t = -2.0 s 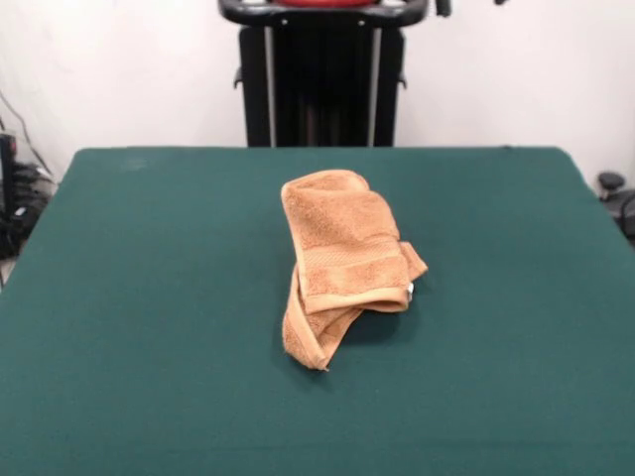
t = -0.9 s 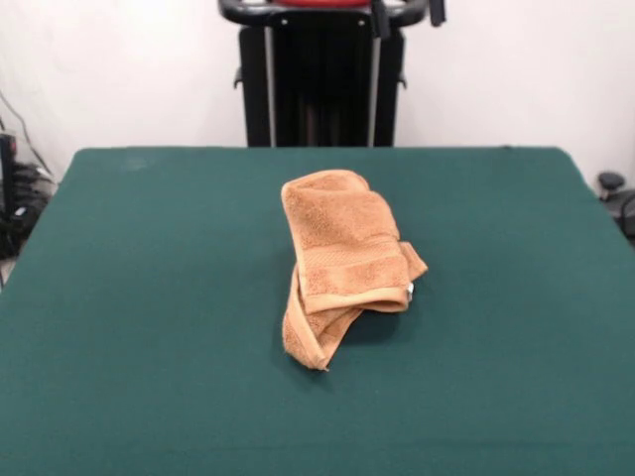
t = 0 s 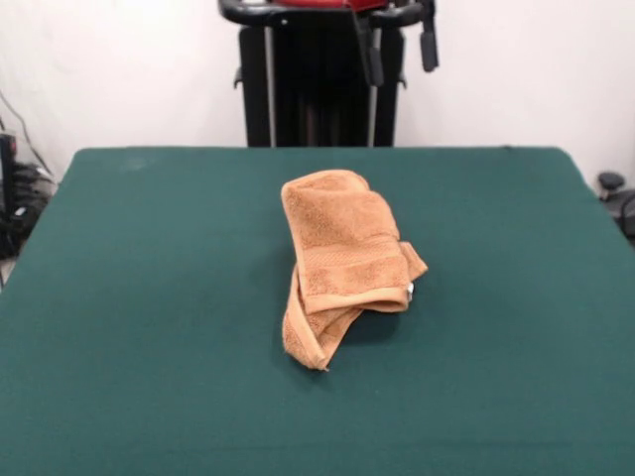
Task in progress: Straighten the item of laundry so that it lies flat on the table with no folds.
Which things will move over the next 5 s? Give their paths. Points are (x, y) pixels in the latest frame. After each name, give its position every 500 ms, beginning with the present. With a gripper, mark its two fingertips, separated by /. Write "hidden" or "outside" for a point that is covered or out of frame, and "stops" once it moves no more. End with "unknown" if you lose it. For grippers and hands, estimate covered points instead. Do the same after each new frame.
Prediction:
gripper: (433, 63)/(392, 74) (410, 80)/(368, 93) (331, 109)/(286, 120) (282, 130)/(235, 140) (304, 143)/(256, 154) (315, 164)/(268, 174) (340, 208)/(293, 222) (369, 241)/(323, 258) (330, 255)/(283, 271) (310, 270)/(264, 286) (324, 277)/(281, 294)

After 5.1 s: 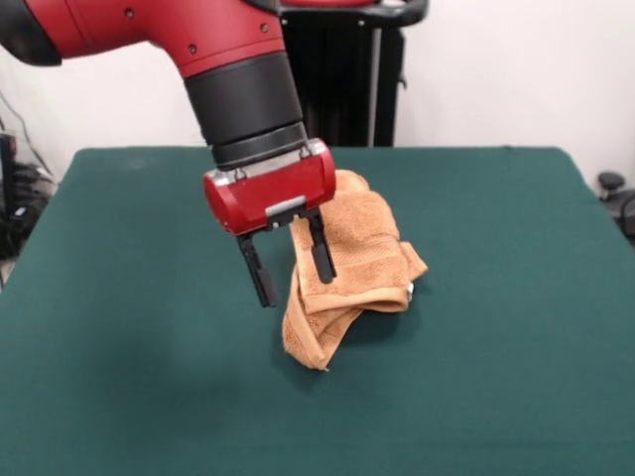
gripper: (327, 279)/(284, 297) (310, 288)/(269, 306) (293, 301)/(253, 318) (299, 308)/(259, 325) (303, 310)/(261, 328) (310, 311)/(268, 329) (330, 314)/(290, 333) (341, 315)/(303, 334) (369, 318)/(332, 337) (370, 322)/(335, 340) (337, 323)/(303, 338)

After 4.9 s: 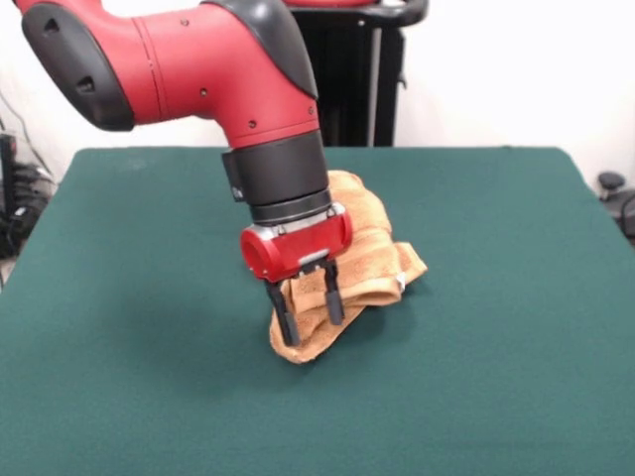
gripper: (340, 323)/(306, 338) (316, 319)/(282, 333) (308, 318)/(274, 331) (310, 319)/(276, 333) (317, 321)/(284, 336) (317, 321)/(284, 336) (314, 321)/(281, 336) (312, 322)/(278, 337) (305, 328)/(271, 342) (311, 333)/(276, 347) (336, 338)/(302, 354)

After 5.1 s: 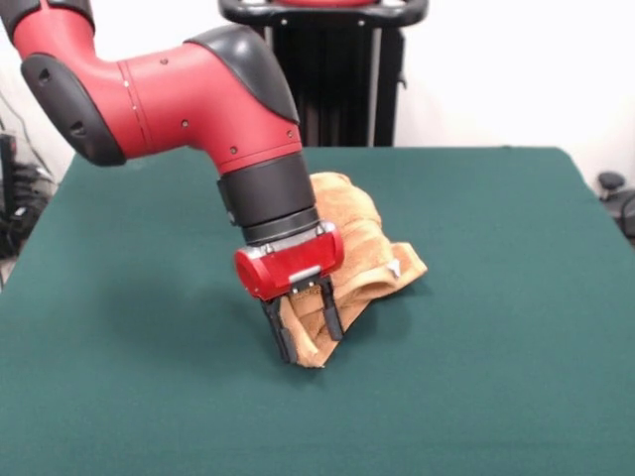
orange towel: (333, 261) (328, 261) (325, 261) (327, 258) (335, 248) (342, 250) (360, 270) (363, 288) (347, 290) (311, 299) (295, 317)
gripper: (339, 339)/(304, 355) (327, 345)/(321, 348) (329, 342)/(329, 342) (323, 334)/(323, 334) (295, 291)/(295, 291) (302, 253)/(302, 253) (315, 215)/(315, 215) (321, 192)/(321, 192) (292, 171)/(292, 171) (225, 163)/(225, 163) (216, 158)/(216, 158)

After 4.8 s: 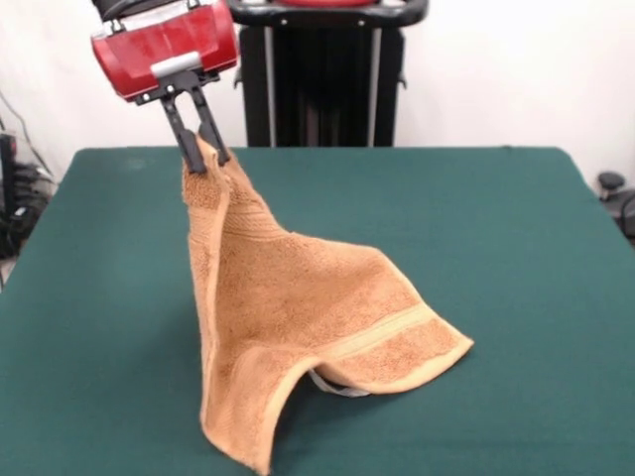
orange towel: (296, 314) (294, 320) (290, 325) (286, 328) (278, 327) (275, 326) (275, 327) (274, 327) (269, 328) (258, 325) (245, 322)
gripper: (213, 160)/(213, 160) (223, 163)/(223, 163) (208, 183)/(208, 183) (203, 200)/(203, 200) (180, 204)/(180, 204) (180, 207)/(180, 207) (187, 215)/(187, 215) (187, 220)/(187, 220) (172, 225)/(172, 225) (130, 232)/(130, 232) (92, 240)/(92, 240)

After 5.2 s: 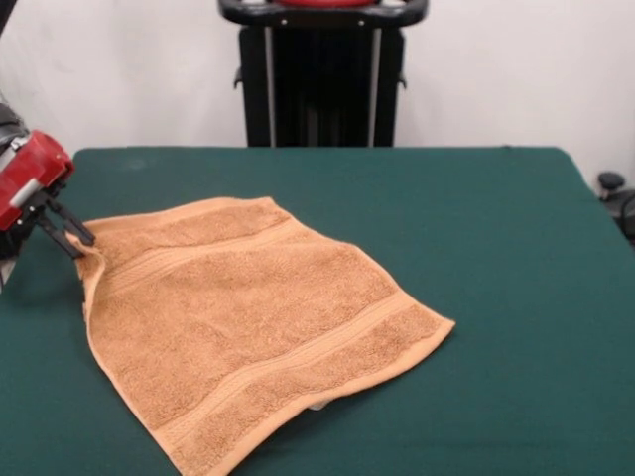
orange towel: (240, 321) (239, 322) (239, 323) (232, 322) (223, 321) stops
gripper: (86, 243)/(86, 243) (86, 255)/(86, 255) (86, 262)/(86, 262) (76, 262)/(76, 262) (58, 263)/(58, 263) (61, 250)/(38, 280) (43, 252)/(20, 281) outside outside outside (8, 115)/outside

